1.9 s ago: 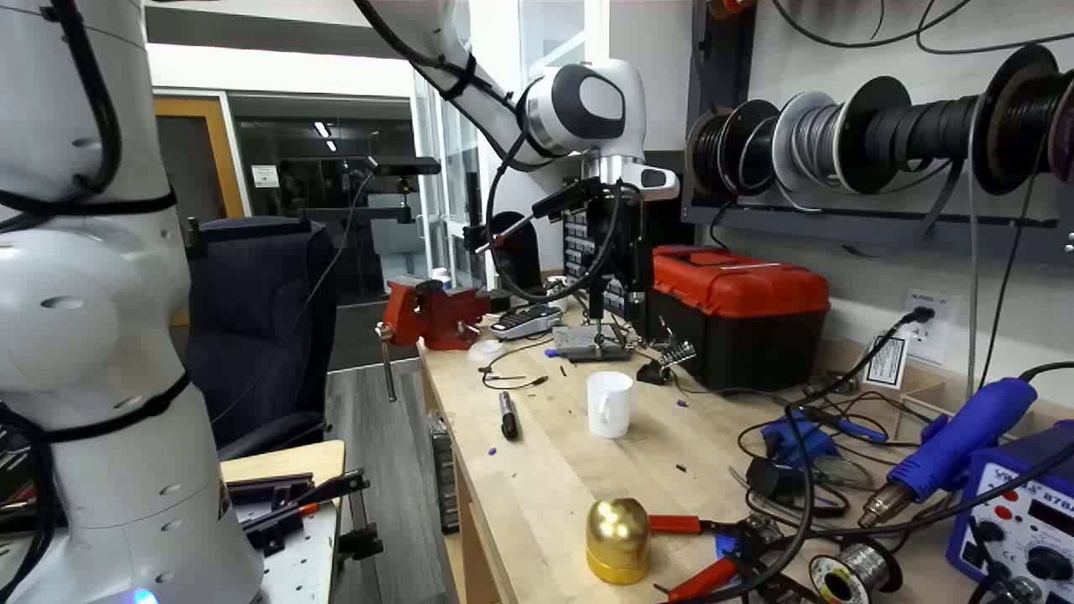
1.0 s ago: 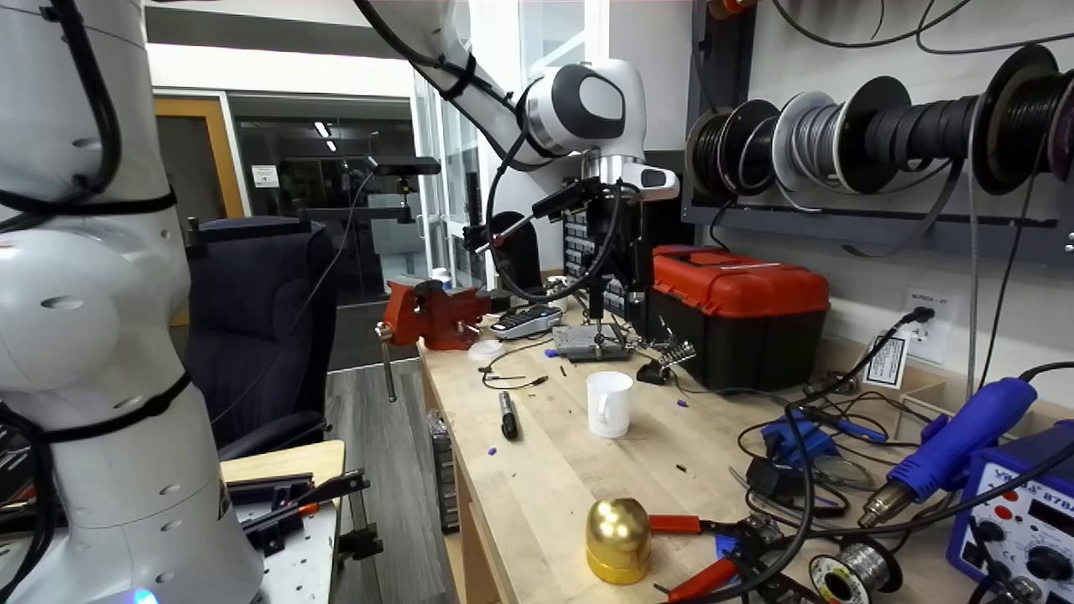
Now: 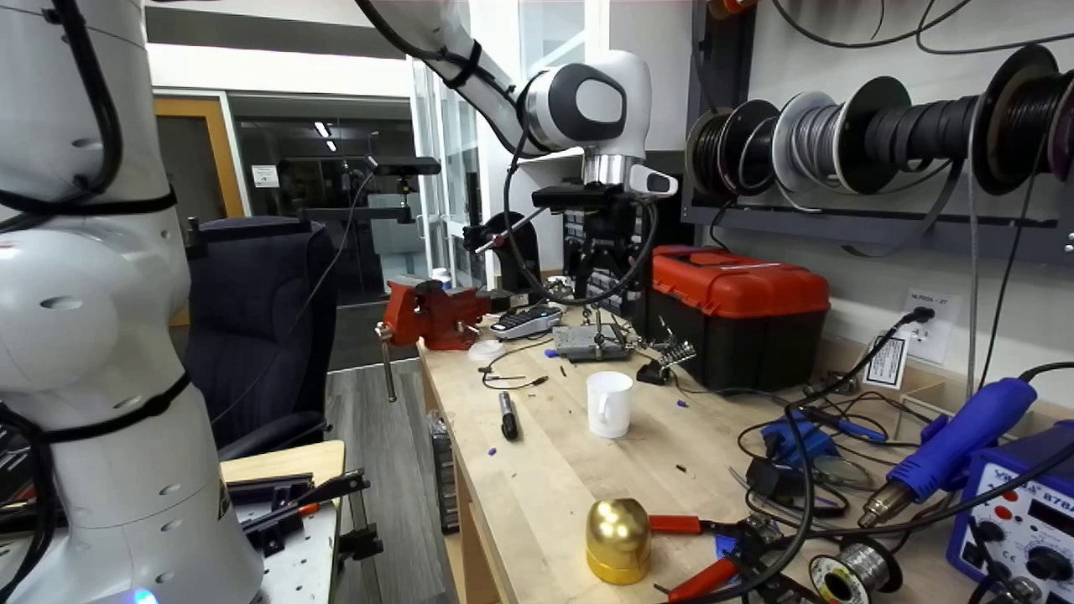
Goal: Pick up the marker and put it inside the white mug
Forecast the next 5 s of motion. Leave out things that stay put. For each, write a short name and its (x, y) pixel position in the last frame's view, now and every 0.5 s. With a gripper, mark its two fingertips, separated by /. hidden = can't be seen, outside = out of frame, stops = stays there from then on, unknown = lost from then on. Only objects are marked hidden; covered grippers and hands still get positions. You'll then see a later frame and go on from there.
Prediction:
gripper: (626, 316)/(583, 306) (603, 322)/(554, 310) (590, 331)/(538, 319) (592, 333)/(539, 321) (591, 331)/(538, 322) (565, 345)/(514, 335) (548, 355)/(499, 349) (538, 362)/(490, 360) (530, 372)/(482, 371) (519, 385)/(470, 382) (516, 397)/(467, 396)

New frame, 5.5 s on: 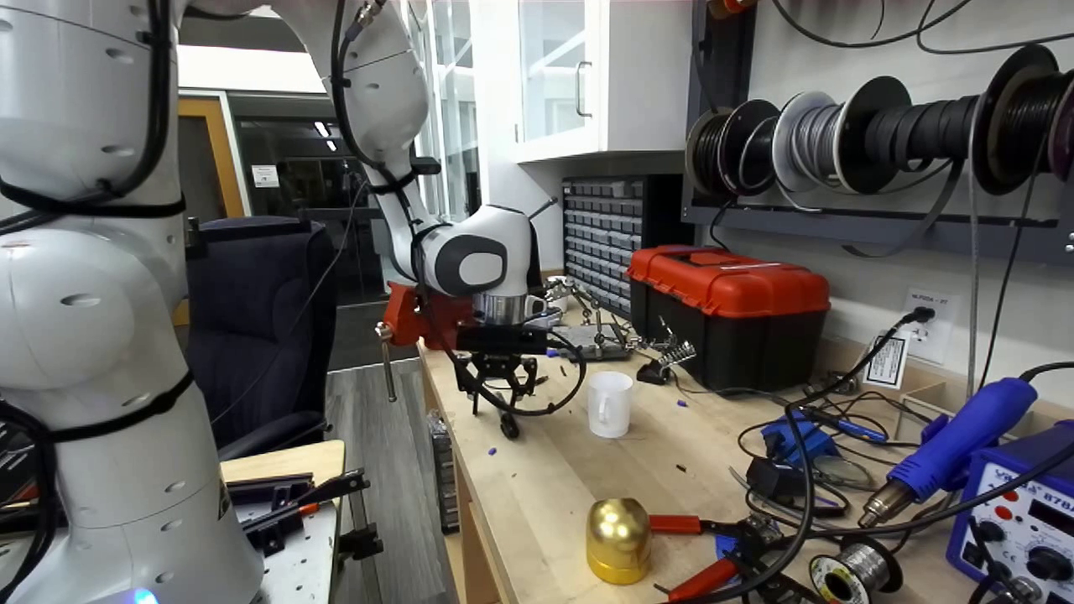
black and grey marker: (507, 414) (503, 412) (518, 398) (555, 362) (600, 335) (631, 311) (646, 290) (642, 281) (628, 297) (616, 308) (614, 316)
gripper: (510, 411)/(477, 410) (509, 404)/(497, 404) (523, 396)/(511, 396) (563, 359)/(551, 359) (612, 330)/(600, 331) (651, 303)/(639, 304) (654, 292)/(642, 293) (656, 277)/(644, 277) (647, 283)/(635, 283) (636, 292)/(625, 291) (632, 296)/(620, 295)

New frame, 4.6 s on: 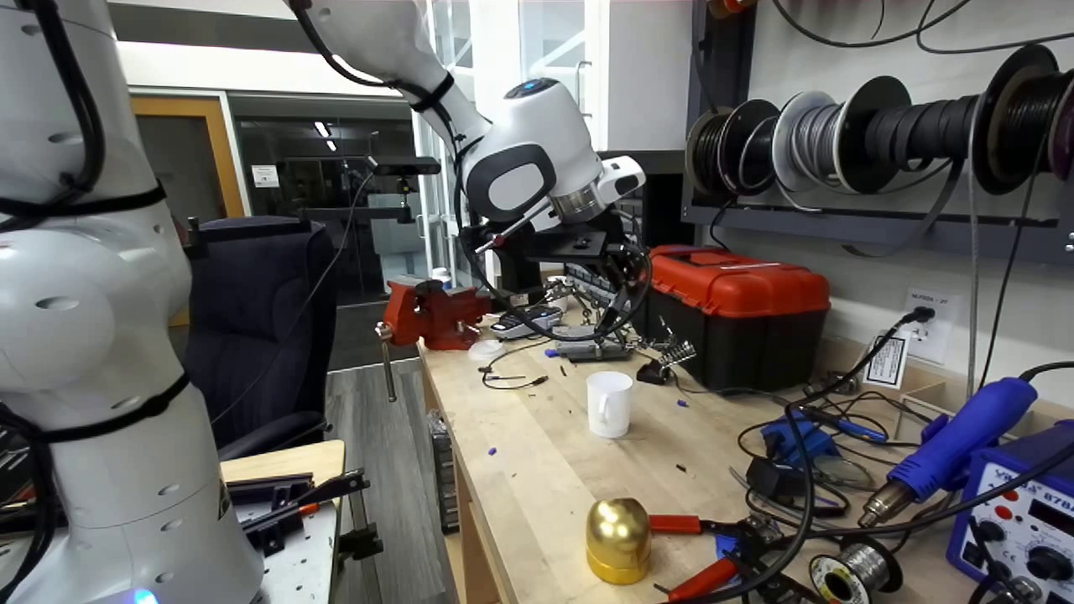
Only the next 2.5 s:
black and grey marker: (614, 310) (614, 317) (614, 324) (612, 335) (607, 359) (611, 373)
gripper: (634, 293)/(623, 292) (632, 297)/(621, 296) (634, 305)/(622, 304) (630, 319)/(619, 317) (627, 336)/(616, 334) (632, 352)/(619, 349)

